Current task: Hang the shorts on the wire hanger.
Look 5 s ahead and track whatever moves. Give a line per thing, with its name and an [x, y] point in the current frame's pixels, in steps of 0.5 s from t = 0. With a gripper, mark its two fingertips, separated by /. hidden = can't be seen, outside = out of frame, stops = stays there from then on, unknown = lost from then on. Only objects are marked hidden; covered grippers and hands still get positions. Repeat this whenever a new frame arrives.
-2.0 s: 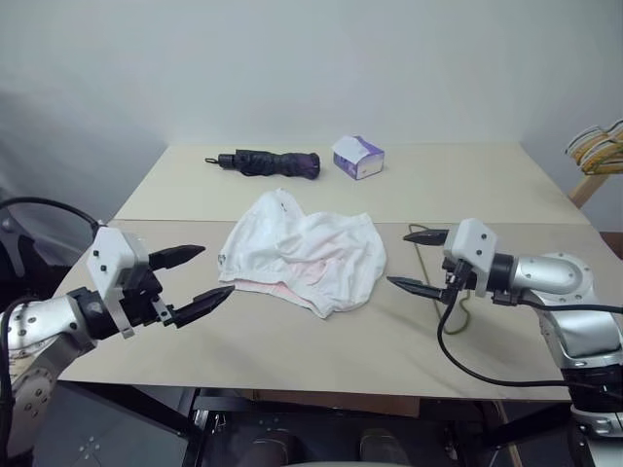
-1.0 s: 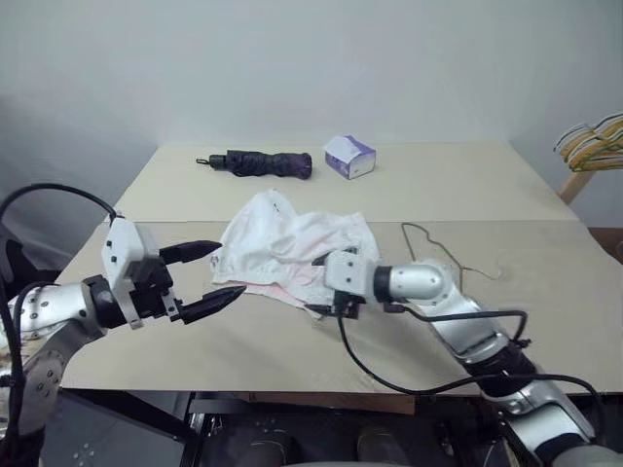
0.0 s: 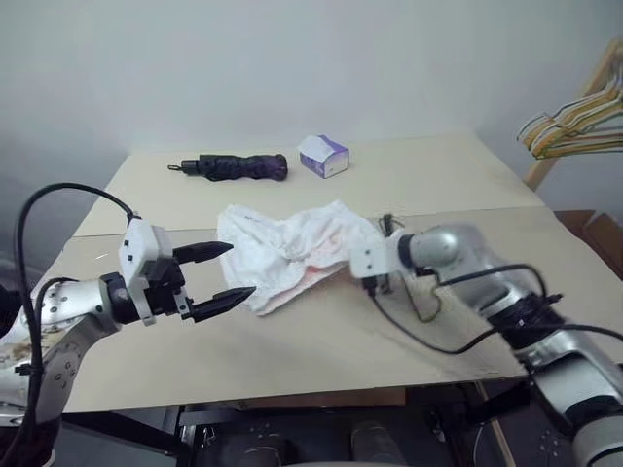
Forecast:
white shorts: [293, 249] [311, 247] [330, 246] [343, 244] [338, 242] [338, 251] [336, 263] [337, 266] [330, 261] [317, 274] [303, 302]
olive green wire hanger: [422, 267] [412, 263] [402, 260] [392, 257] [391, 258] [386, 258] [381, 258] [379, 258] [365, 257] [366, 257] [402, 260]
left gripper: [235, 245]/[257, 288] [241, 246]/[262, 289] [247, 247]/[266, 290] [252, 247]/[270, 291] [249, 259]/[264, 303] [237, 269]/[244, 311] [237, 289]/[234, 326] [256, 279]/[253, 306] [250, 298]/[250, 302] [205, 333]/[205, 337] [195, 401]/[195, 405]
right gripper: [352, 255]/[351, 260] [347, 268]/[346, 273] [343, 281]/[341, 287] [336, 289]/[334, 297] [329, 288]/[328, 293] [355, 288]/[355, 292] [381, 287]/[381, 291] [387, 282]/[387, 286] [387, 280]/[387, 284] [386, 298]/[387, 302] [380, 309]/[381, 313]

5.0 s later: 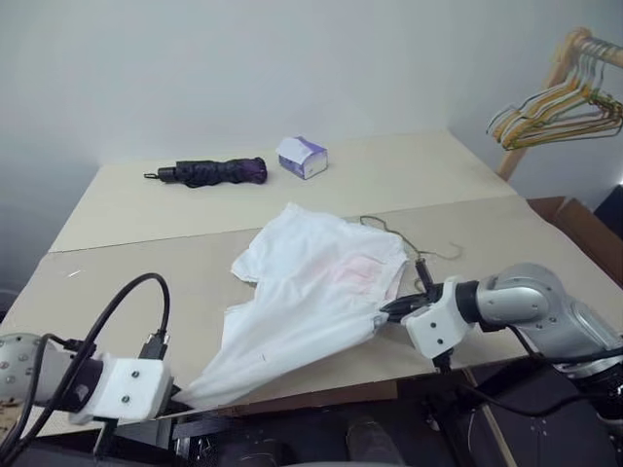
white shorts: [303, 302] [302, 311] [279, 191] [256, 71] [258, 147] [264, 250] [254, 285] [262, 303] [278, 314] [273, 314] [257, 320]
olive green wire hanger: [402, 260] [414, 263] [400, 259] [385, 256] [380, 255] [377, 256] [379, 257] [389, 260] [414, 266] [409, 265] [393, 259]
left gripper: [195, 401]/[195, 405] [203, 416]/[203, 420] [157, 227]/[159, 229] [111, 38]/[114, 38] [158, 126]/[159, 130] [185, 322]/[185, 326] [196, 380]/[196, 384] [191, 406]/[191, 412] [189, 378]/[167, 443] [247, 255]/[259, 297] [266, 251]/[279, 291]
right gripper: [380, 309]/[381, 313] [389, 328]/[390, 332] [380, 181]/[380, 186] [370, 35]/[370, 40] [351, 143]/[351, 147] [337, 267]/[338, 271] [337, 282]/[338, 287] [350, 314]/[351, 319] [376, 302]/[385, 340] [429, 275]/[414, 312] [417, 277]/[410, 295]

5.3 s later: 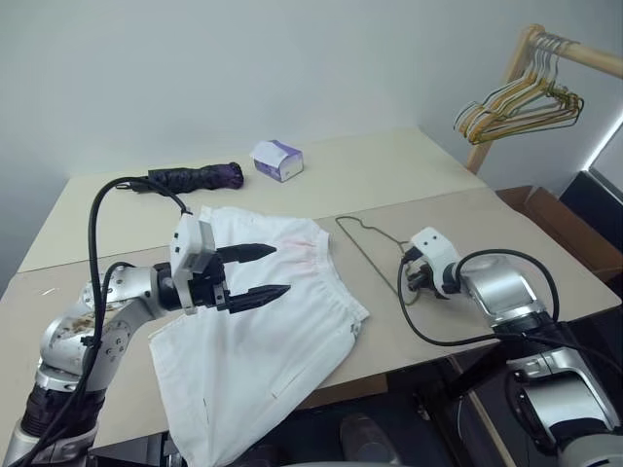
white shorts: [248, 323] [243, 326] [233, 332] [230, 334] [227, 336] [225, 338] [228, 334] [238, 329] [243, 326] [243, 326] [238, 328]
olive green wire hanger: [384, 255] [383, 222] [368, 200] [359, 205] [351, 209] [344, 213] [337, 232] [341, 242] [345, 242] [364, 246] [403, 250]
left gripper: [277, 248]/[291, 287] [282, 212]/[301, 245] [290, 182]/[311, 208] [293, 211]/[306, 229] [296, 240]/[301, 250] [298, 263]/[298, 267] [284, 266]/[284, 271] [282, 269]/[282, 273] [287, 268]/[287, 272] [273, 229]/[277, 249] [251, 185]/[264, 227]
right gripper: [409, 277]/[408, 285] [421, 240]/[420, 247] [425, 197]/[424, 201] [416, 197]/[415, 202] [407, 197]/[406, 202] [399, 197]/[399, 202] [402, 199]/[395, 235] [400, 219]/[395, 264] [395, 250]/[394, 270] [408, 280]/[406, 285] [429, 311]/[428, 315]

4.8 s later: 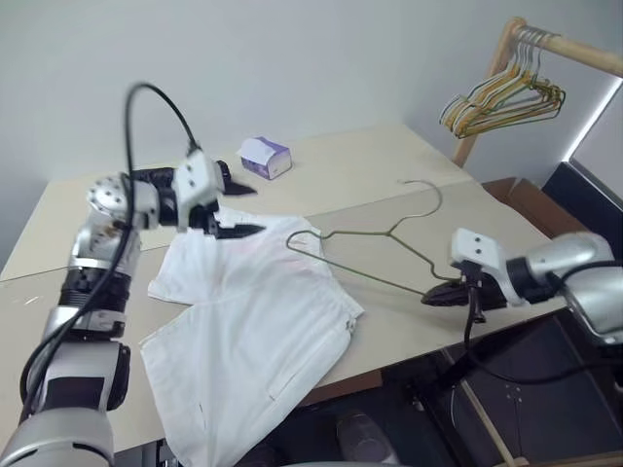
white shorts: [243, 326] [241, 327] [251, 322] [263, 318] [268, 316] [268, 316] [271, 315] [275, 314] [278, 313] [283, 311] [287, 310]
olive green wire hanger: [382, 251] [401, 254] [394, 256] [398, 258] [407, 256] [407, 257] [410, 258] [420, 256] [418, 259] [404, 259] [390, 254]
left gripper: [258, 192]/[266, 228] [253, 214]/[264, 258] [251, 239]/[261, 284] [246, 243]/[259, 288] [246, 244]/[259, 290] [246, 244]/[259, 290] [244, 245]/[258, 290] [243, 245]/[256, 290] [242, 246]/[255, 291] [240, 247]/[253, 294] [237, 249]/[251, 296]
right gripper: [422, 298]/[421, 302] [415, 311]/[415, 315] [404, 313]/[404, 317] [410, 318]/[410, 322] [420, 315]/[420, 319] [420, 316]/[420, 320] [422, 317]/[422, 321] [430, 314]/[430, 318] [429, 318]/[429, 322] [417, 316]/[417, 320] [403, 306]/[403, 310]

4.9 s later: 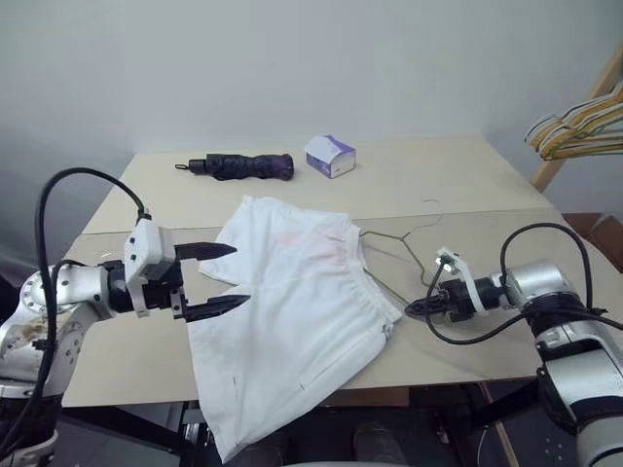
white shorts: [287, 310] [286, 310] [284, 308] [260, 329] [244, 337] [240, 339] [238, 339] [234, 338] [237, 337] [239, 337] [246, 337]
olive green wire hanger: [390, 257] [386, 244] [362, 204] [322, 248] [317, 250] [311, 248] [296, 239] [286, 222] [286, 217] [283, 219] [276, 233]
left gripper: [237, 249]/[251, 297] [235, 249]/[249, 295] [240, 233]/[256, 279] [254, 209]/[256, 261] [269, 241]/[261, 284] [269, 261]/[267, 273] [253, 269]/[252, 273] [245, 262]/[244, 266] [246, 260]/[245, 264] [243, 263]/[242, 267] [237, 274]/[236, 278]
right gripper: [405, 308]/[405, 312] [396, 295]/[396, 299] [403, 246]/[402, 250] [382, 266]/[381, 270] [380, 273]/[378, 278] [380, 275]/[378, 280] [414, 242]/[405, 268] [399, 258]/[381, 285] [337, 277]/[320, 290] [310, 287]/[310, 291] [328, 274]/[328, 278]

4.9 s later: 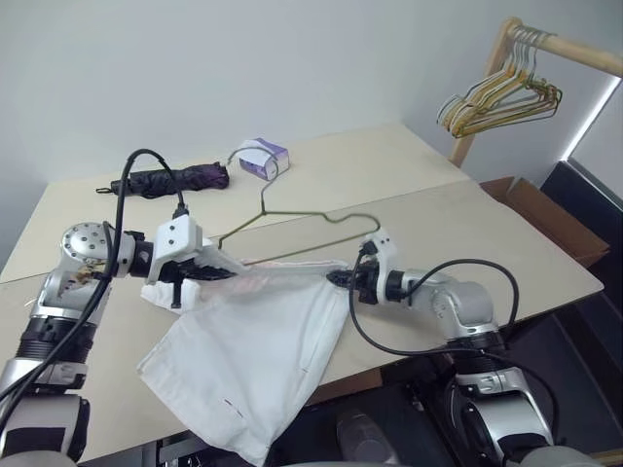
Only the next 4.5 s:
white shorts: [244, 337] [254, 338] [259, 338] [261, 336] [262, 336] [264, 332] [269, 325] [279, 316] [291, 306] [302, 296]
olive green wire hanger: [277, 229] [273, 249] [266, 261] [264, 259] [262, 263] [262, 269] [265, 271] [273, 260] [281, 242] [289, 223]
left gripper: [238, 271]/[237, 275] [231, 283]/[230, 287] [223, 289]/[222, 293] [221, 288]/[220, 291] [219, 288]/[218, 292] [215, 285]/[214, 289] [217, 284]/[216, 288] [226, 275]/[225, 279] [233, 260]/[232, 264] [241, 244]/[240, 248]
right gripper: [326, 274]/[326, 278] [338, 272]/[338, 275] [346, 270]/[346, 274] [348, 270]/[348, 274] [348, 270]/[348, 274] [345, 267]/[342, 274] [343, 260]/[334, 271] [342, 251]/[331, 267] [337, 243]/[330, 256] [331, 234]/[329, 245]

